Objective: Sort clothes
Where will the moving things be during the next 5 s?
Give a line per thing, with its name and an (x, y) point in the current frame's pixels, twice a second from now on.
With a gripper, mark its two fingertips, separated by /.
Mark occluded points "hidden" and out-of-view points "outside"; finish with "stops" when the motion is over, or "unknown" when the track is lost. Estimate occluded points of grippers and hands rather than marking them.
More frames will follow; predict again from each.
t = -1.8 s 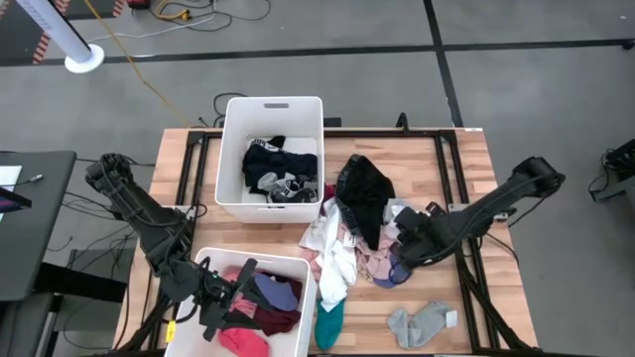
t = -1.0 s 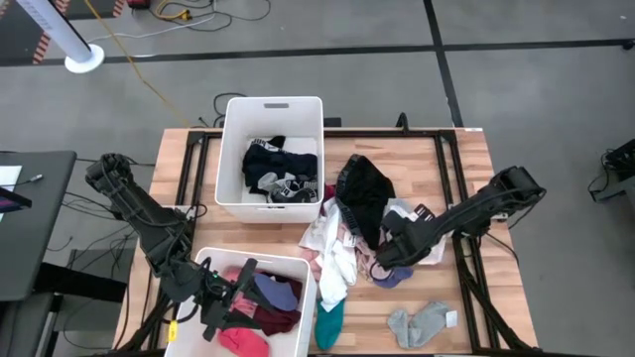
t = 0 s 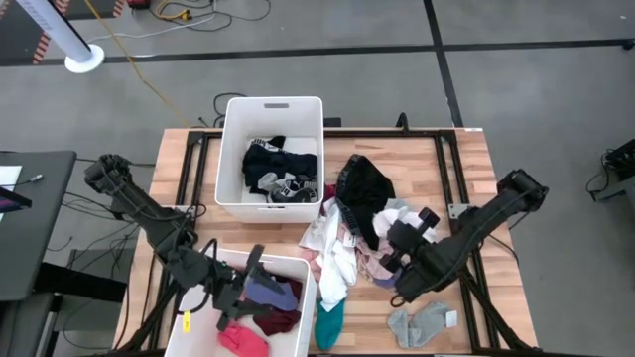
pale pink underwear: (405, 228) (387, 226) (369, 230) (357, 238) (344, 246) (333, 253) (326, 255) (320, 257) (315, 260) (310, 263) (275, 278)
robot's left gripper: (284, 295)/(275, 314) (292, 282)/(284, 302) (302, 267)/(294, 288) (323, 251)/(319, 272) (323, 231)/(324, 254) (336, 245)/(332, 268) (337, 246)/(332, 267) (334, 259)/(334, 261) (326, 262)/(326, 262) (305, 261)/(305, 261) (275, 267)/(275, 267)
robot's right gripper: (392, 223)/(392, 223) (383, 216)/(383, 216) (371, 218)/(371, 218) (353, 233)/(353, 233) (355, 244)/(355, 244) (342, 250)/(342, 250) (332, 254)/(332, 254) (333, 257)/(333, 257) (342, 268)/(341, 266) (362, 264)/(362, 252) (386, 273)/(387, 261)

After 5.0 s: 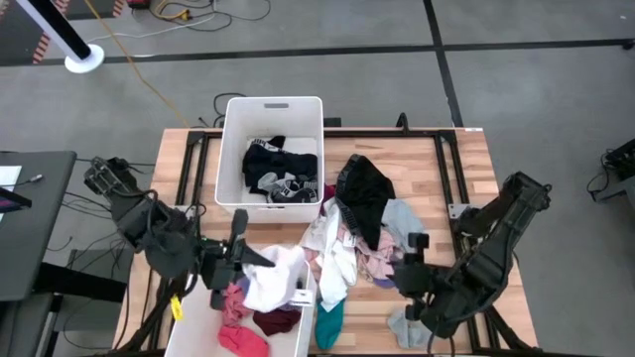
pale pink underwear: (275, 278) (255, 285) (238, 313) (237, 312) (241, 310) (248, 311) (255, 324) (249, 331) stops
robot's left gripper: (275, 267)/(275, 267) (249, 290)/(249, 290) (236, 310)/(236, 310) (238, 301)/(238, 301) (247, 301)/(246, 302) (254, 298)/(253, 301) (259, 293)/(250, 308) (261, 303)/(249, 319) stops
robot's right gripper: (386, 273)/(387, 261) (395, 280)/(396, 269) (397, 275)/(399, 264) (397, 275)/(399, 265) (397, 275)/(399, 265) (397, 275)/(399, 265) (397, 276)/(399, 265) (396, 284)/(397, 273) (377, 290)/(379, 272) (346, 283)/(347, 265) (333, 269)/(332, 252)

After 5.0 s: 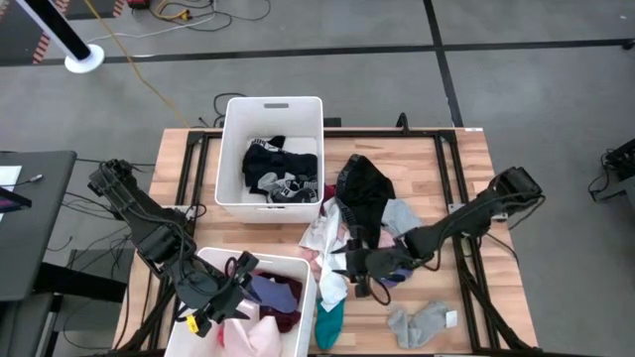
white sock: (332, 276) (332, 276) (332, 275) (332, 274) (334, 263) (339, 255) (352, 261) (358, 264) (356, 263) (354, 260) (349, 257)
white underwear: (337, 246) (336, 246) (336, 245) (335, 245) (336, 240) (340, 245) (344, 251) (346, 255) stops
robot's right gripper: (333, 269)/(332, 252) (328, 261)/(326, 245) (329, 253)/(329, 251) (329, 253)/(329, 253) (339, 248)/(339, 248) (349, 243)/(349, 243) (372, 250)/(372, 249) (374, 258)/(376, 240) (358, 252)/(360, 234) (359, 239)/(359, 235) (356, 240)/(356, 240)

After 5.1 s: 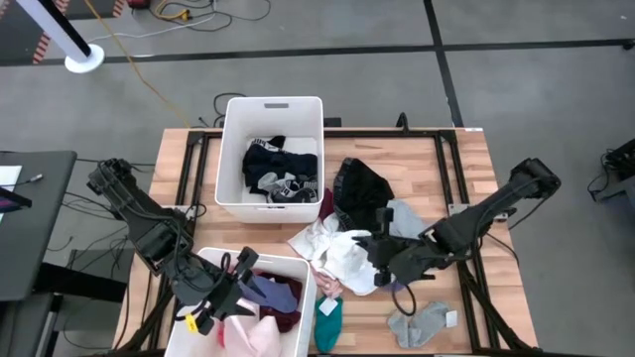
white sock: (348, 256) (336, 248) (330, 258) (335, 277) (340, 296) (341, 305) (340, 303) (330, 294) (277, 294) (256, 301) (254, 291)
robot's left gripper: (266, 298)/(255, 314) (258, 291)/(247, 307) (262, 269)/(255, 285) (294, 246)/(291, 265) (325, 264)/(316, 282) (345, 274)/(337, 292) (340, 290)/(339, 293) (318, 283)/(318, 283) (267, 284)/(267, 284) (258, 289)/(258, 289) (256, 285)/(256, 285)
robot's right gripper: (354, 240)/(354, 240) (346, 238)/(346, 238) (339, 252)/(339, 252) (342, 276)/(342, 276) (350, 294)/(350, 294) (351, 304)/(351, 304) (347, 297)/(347, 297) (348, 290)/(346, 287) (356, 281)/(350, 267) (369, 277)/(364, 264) (374, 287)/(370, 274)

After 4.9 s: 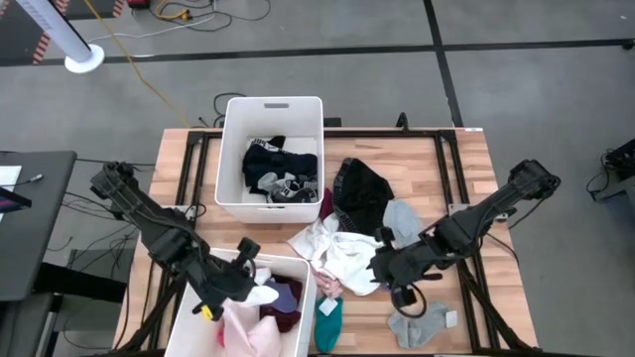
robot's left gripper: (258, 286)/(258, 287) (251, 281)/(251, 282) (251, 280)/(250, 282) (252, 277)/(247, 288) (252, 284)/(244, 299) (260, 284)/(252, 299) stops
robot's right gripper: (372, 282)/(368, 270) (373, 286)/(370, 273) (371, 282)/(368, 269) (370, 281)/(367, 269) (370, 281)/(367, 268) (368, 276)/(366, 264) (361, 265)/(359, 253) (357, 261)/(355, 250) (357, 260)/(355, 250) (356, 258)/(356, 255) (351, 264)/(351, 263)

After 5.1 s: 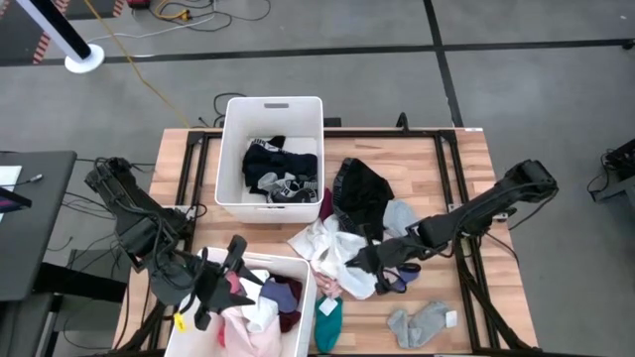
white underwear: (345, 259) (346, 275) (345, 259) (346, 256) (351, 251) (357, 241) (354, 243) (353, 252) (340, 256) (312, 270) (282, 286)
robot's left gripper: (264, 285)/(256, 302) (277, 278)/(270, 295) (299, 275)/(292, 292) (314, 248)/(308, 272) (338, 236)/(332, 269) (356, 224)/(355, 257) (356, 226)/(356, 241) (354, 245)/(354, 246) (341, 252)/(341, 253) (320, 262)/(320, 263) (285, 275)/(285, 276)
robot's right gripper: (348, 266)/(348, 266) (346, 263)/(346, 263) (347, 252)/(347, 252) (348, 247)/(348, 247) (350, 239)/(350, 239) (350, 239)/(350, 239) (350, 239)/(350, 239) (352, 241)/(352, 241) (361, 248)/(358, 237) (374, 258)/(370, 241) (388, 266)/(384, 250)

